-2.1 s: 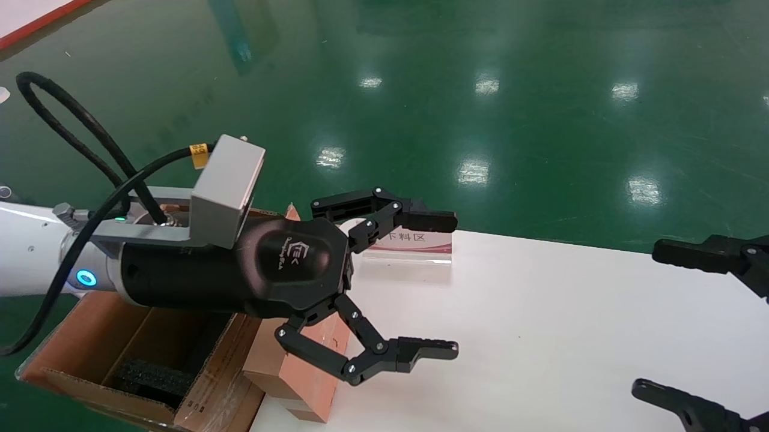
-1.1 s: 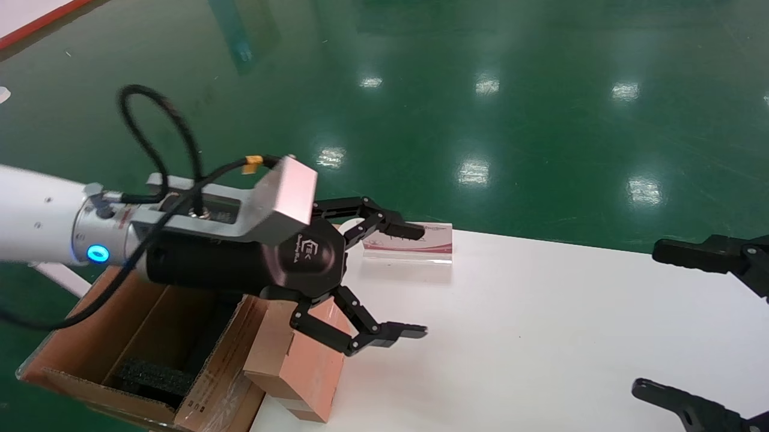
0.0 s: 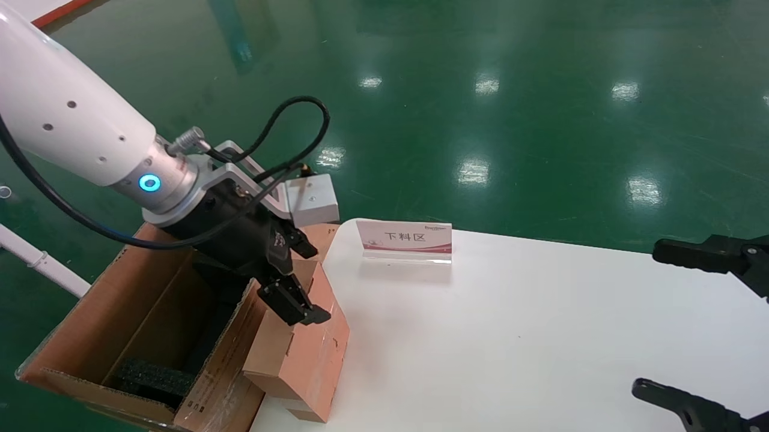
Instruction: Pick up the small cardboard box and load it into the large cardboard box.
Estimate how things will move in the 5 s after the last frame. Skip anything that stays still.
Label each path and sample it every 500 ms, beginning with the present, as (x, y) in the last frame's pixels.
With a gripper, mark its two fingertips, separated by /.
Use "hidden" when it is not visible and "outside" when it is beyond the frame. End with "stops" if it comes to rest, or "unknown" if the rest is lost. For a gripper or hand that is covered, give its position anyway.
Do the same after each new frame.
robot's left gripper: (325, 318)/(321, 265) (301, 348)/(295, 294) (272, 378)/(263, 323) (275, 357)/(260, 307) (293, 343)/(277, 296) (294, 338)/(278, 291) (296, 342)/(280, 295) (301, 344)/(284, 297) (301, 340)/(284, 293) (302, 349)/(284, 303) (303, 350)/(286, 305)

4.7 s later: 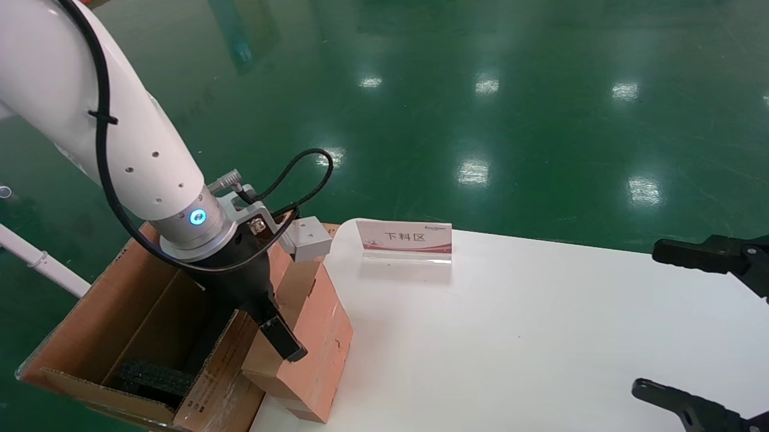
small cardboard box: (300, 342) (300, 342) (300, 341) (298, 336) (307, 288) (286, 229) (192, 236) (117, 248) (117, 276) (125, 294) (117, 295)
robot's left gripper: (302, 351)/(285, 305) (304, 350)/(287, 304) (303, 349)/(287, 306) (301, 344)/(290, 315) (312, 307)/(306, 294) (289, 170)/(282, 162) (185, 183)/(179, 176) (129, 246)/(123, 241) (127, 272)/(120, 267) (132, 290)/(125, 286) (120, 289)/(114, 285)
robot's right gripper: (641, 394)/(654, 249) (641, 394)/(654, 249) (639, 390)/(652, 250) (626, 367)/(638, 261) (615, 330)/(621, 285) (614, 312)/(615, 301) (614, 310)/(615, 303) (614, 310)/(615, 303) (614, 313)/(615, 300) (615, 335)/(622, 282) (628, 370)/(640, 259)

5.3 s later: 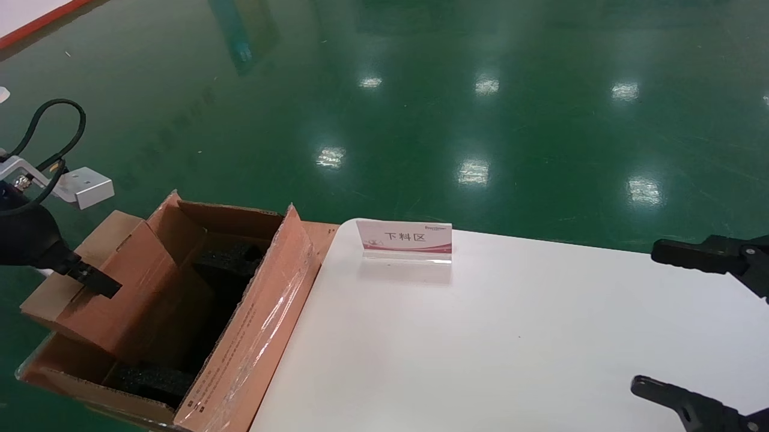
small cardboard box: (113, 290) (125, 276) (131, 283) (127, 290) (126, 287) (130, 290) (130, 290) (146, 304) (167, 320) (187, 336) (191, 340)
robot's left gripper: (121, 284)/(115, 279) (132, 274)/(126, 270) (133, 280)/(127, 275) (128, 283)/(122, 278) (129, 280)/(123, 276) (128, 279)/(122, 274) (127, 278)/(120, 273) (131, 281)/(114, 269) (161, 273)/(134, 249) (255, 226)/(232, 190) (319, 219)/(299, 175)

